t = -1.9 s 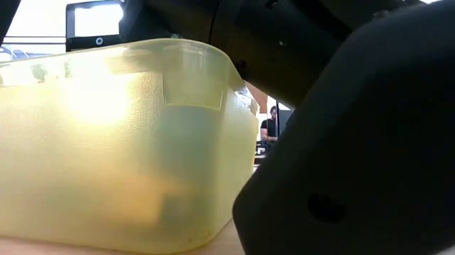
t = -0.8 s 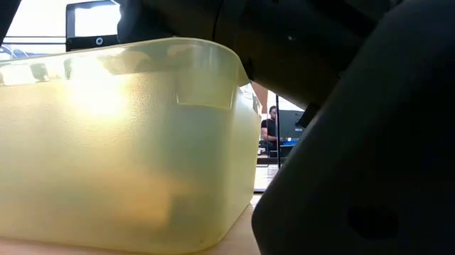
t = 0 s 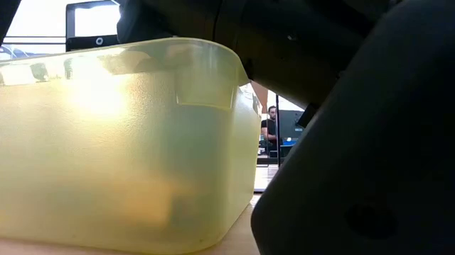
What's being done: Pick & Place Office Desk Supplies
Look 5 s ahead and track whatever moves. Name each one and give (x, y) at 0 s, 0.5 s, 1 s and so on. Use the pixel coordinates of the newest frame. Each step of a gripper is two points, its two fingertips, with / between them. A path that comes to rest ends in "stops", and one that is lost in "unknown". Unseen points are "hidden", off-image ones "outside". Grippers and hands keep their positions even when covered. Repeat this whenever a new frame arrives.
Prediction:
robot's left gripper: outside outside outside outside outside (430, 43)/outside outside outside outside outside outside

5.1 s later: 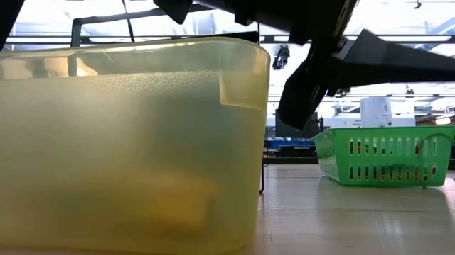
robot's left gripper: outside outside outside outside outside outside outside outside outside outside (53, 1)/outside

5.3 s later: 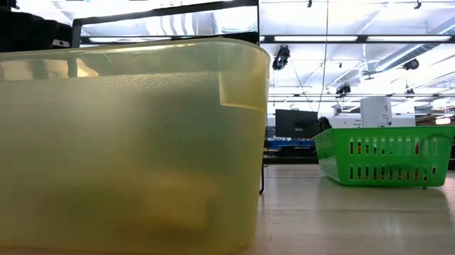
robot's right gripper: outside outside outside outside outside outside outside/(447, 112) outside/(447, 139) outside outside outside

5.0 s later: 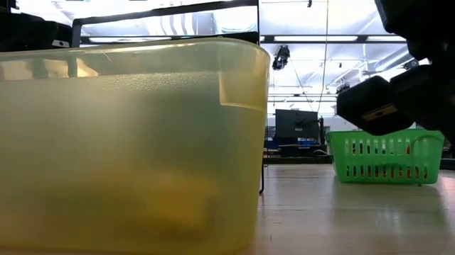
yellow and green crayon box: hidden hidden hidden hidden hidden (448, 51) (371, 67) (306, 20) (220, 9) (127, 12) (81, 38)
robot's left gripper: (52, 11)/(27, 5) (52, 11)/(27, 5) (52, 11)/(27, 5) (52, 11)/(27, 5) (52, 11)/(27, 5) (52, 13)/(27, 6) (51, 27)/(26, 23) (50, 32)/(26, 28) stops
robot's right gripper: outside outside outside outside outside (454, 50)/(454, 50) (394, 17)/(394, 17) outside outside outside outside

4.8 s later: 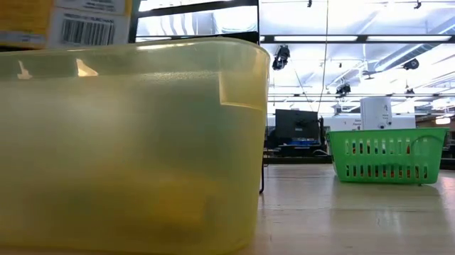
yellow and green crayon box: (71, 14) (96, 74) (99, 104) (105, 176) (107, 191) stops
robot's right gripper: outside outside outside outside/(125, 4) outside outside outside outside outside outside outside

